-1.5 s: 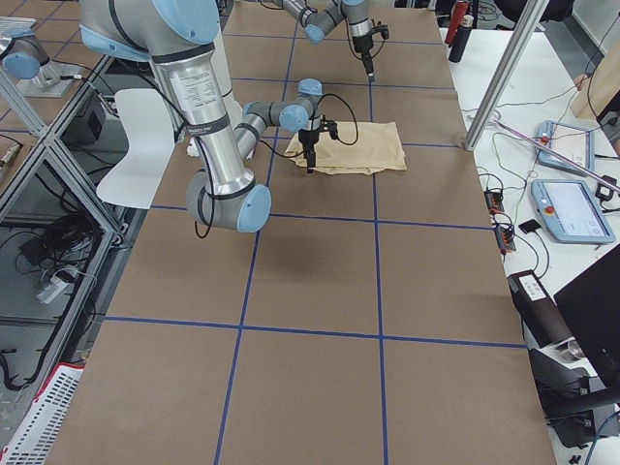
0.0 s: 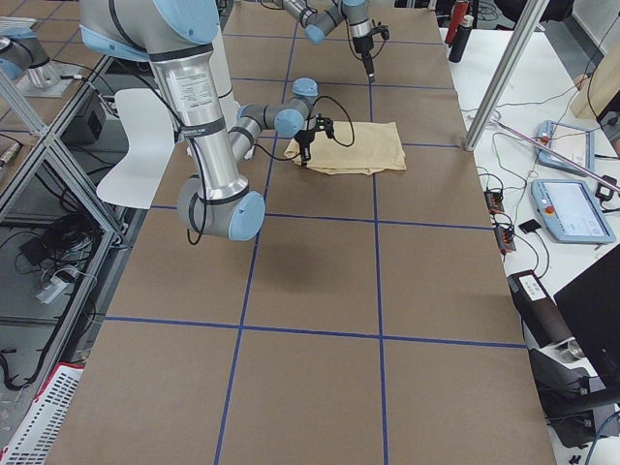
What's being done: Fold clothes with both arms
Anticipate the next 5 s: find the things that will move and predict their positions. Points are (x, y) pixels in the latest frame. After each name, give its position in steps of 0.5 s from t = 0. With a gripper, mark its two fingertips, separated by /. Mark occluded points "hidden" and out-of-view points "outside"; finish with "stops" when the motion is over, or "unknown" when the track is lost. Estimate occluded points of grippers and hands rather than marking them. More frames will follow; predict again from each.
robot's left gripper: (370, 75)/(372, 82) (370, 76)/(372, 83) (370, 76)/(372, 83) (370, 76)/(372, 83) (359, 86)/(363, 90) (329, 106)/(336, 109) (312, 117)/(317, 122) (306, 121)/(311, 126) (304, 122)/(309, 127) (301, 124)/(306, 129) (300, 126)/(304, 130)
robot's right gripper: (304, 165)/(304, 165) (301, 172)/(301, 172) (304, 165)/(306, 173) (322, 145)/(325, 161) (330, 125)/(330, 144) (332, 112)/(330, 133) stops

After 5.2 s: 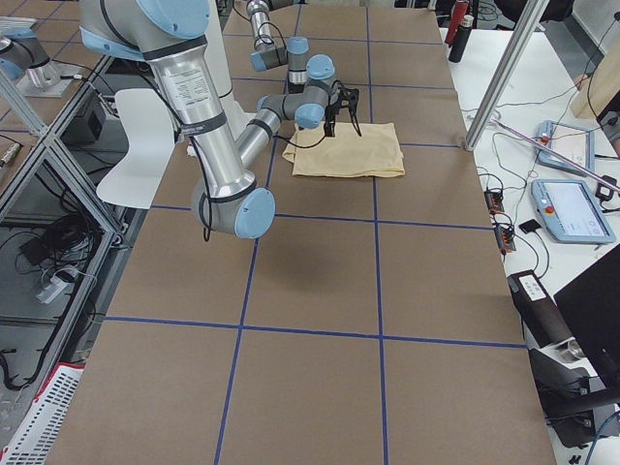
robot's right gripper: (336, 115)/(333, 136) (335, 116)/(331, 137) (322, 121)/(313, 140) (313, 139)/(301, 156) (306, 150)/(292, 164) (302, 151)/(289, 163) (303, 150)/(290, 162) (305, 153)/(292, 166) (306, 154)/(294, 165) (304, 158)/(297, 164) (302, 159)/(299, 162)

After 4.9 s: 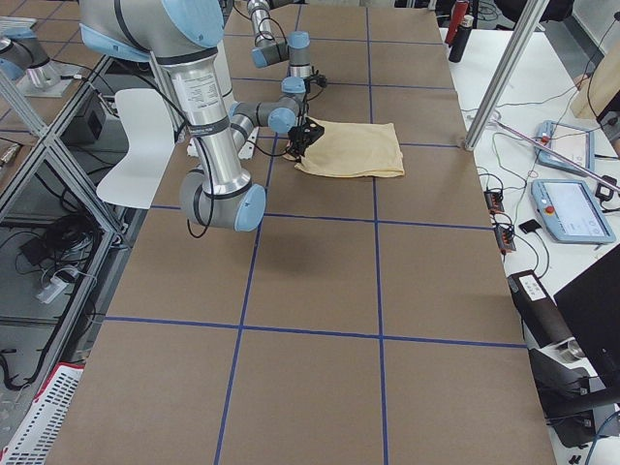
pale yellow shirt: (348, 148) (346, 147) (343, 146) (332, 144) (327, 143) (334, 145) (343, 145) (345, 146) stops
robot's left gripper: (303, 125)/(303, 126) (303, 125)/(303, 125) (300, 120)/(300, 120) (286, 118)/(286, 118) (283, 116)/(283, 116) (305, 108)/(306, 108) (339, 107)/(339, 107) (354, 116)/(354, 116) (355, 117)/(355, 117) (356, 116)/(357, 117) (359, 111)/(362, 114)
robot's right gripper: (302, 159)/(298, 162) (301, 158)/(300, 159) (299, 154)/(298, 155) (286, 146)/(285, 147) (279, 141)/(279, 142) (304, 133)/(303, 134) (329, 130)/(328, 131) (351, 138)/(350, 139) (360, 143)/(360, 144) (361, 143)/(360, 144) (369, 138)/(362, 147)

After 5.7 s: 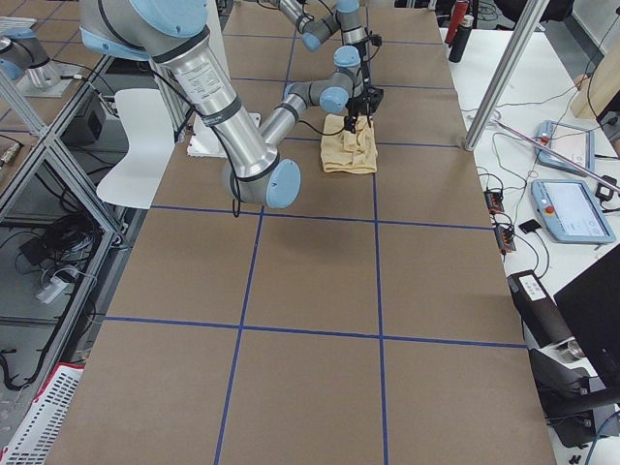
robot's left gripper: (361, 81)/(366, 85) (361, 60)/(365, 65) stops
robot's right gripper: (359, 115)/(350, 133) (336, 120)/(334, 136) (338, 127)/(339, 141) (355, 126)/(356, 140) (379, 127)/(379, 141) (379, 119)/(380, 134) (363, 119)/(364, 134) (354, 124)/(354, 139) (356, 132)/(357, 146) (367, 135)/(367, 150) (375, 135)/(375, 149)

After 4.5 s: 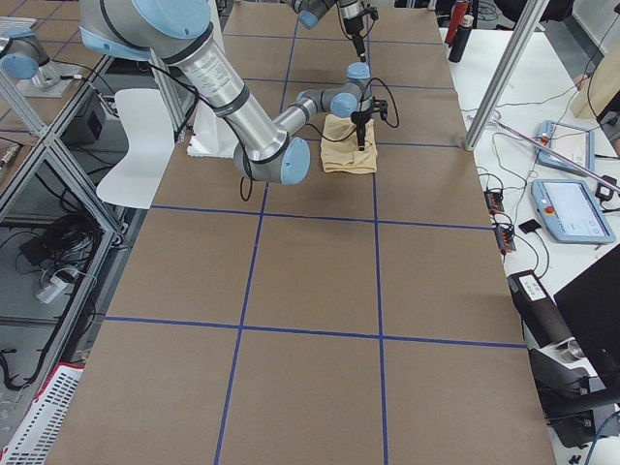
robot's left gripper: (361, 58)/(364, 63) (361, 58)/(364, 64) (361, 58)/(364, 64) (360, 59)/(364, 64) (360, 59)/(364, 65) (360, 59)/(364, 64) (360, 57)/(363, 62) (362, 45)/(364, 51) (375, 16)/(376, 26) outside/(380, 10) (380, 3)/(378, 15)
robot's right gripper: (367, 135)/(367, 150) (375, 135)/(375, 149) (372, 134)/(373, 149) (365, 138)/(366, 154) (371, 144)/(373, 159) (377, 152)/(379, 167) (388, 144)/(390, 160) (396, 149)/(396, 168) (395, 171)/(397, 193) (388, 208)/(392, 232) (381, 236)/(386, 261)

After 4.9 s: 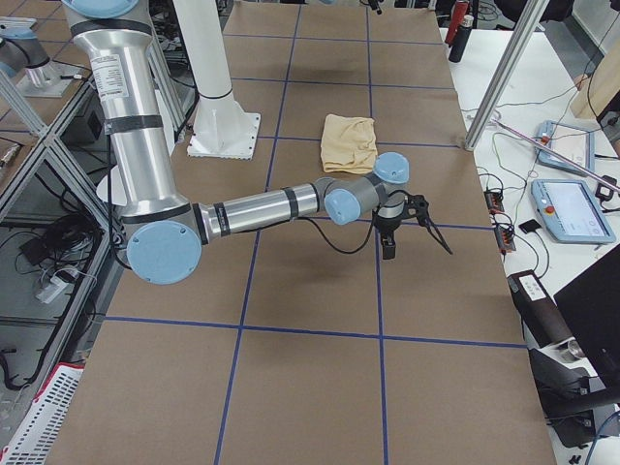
robot's left gripper: (382, 2)/(380, 14) outside/(367, 9) outside outside outside outside stops
robot's right gripper: (382, 233)/(387, 258) (378, 246)/(383, 270) (379, 253)/(381, 280) (364, 274)/(365, 304) (343, 297)/(340, 329) (339, 305)/(336, 339) (345, 295)/(341, 328) (342, 294)/(337, 327) (341, 297)/(336, 330) stops

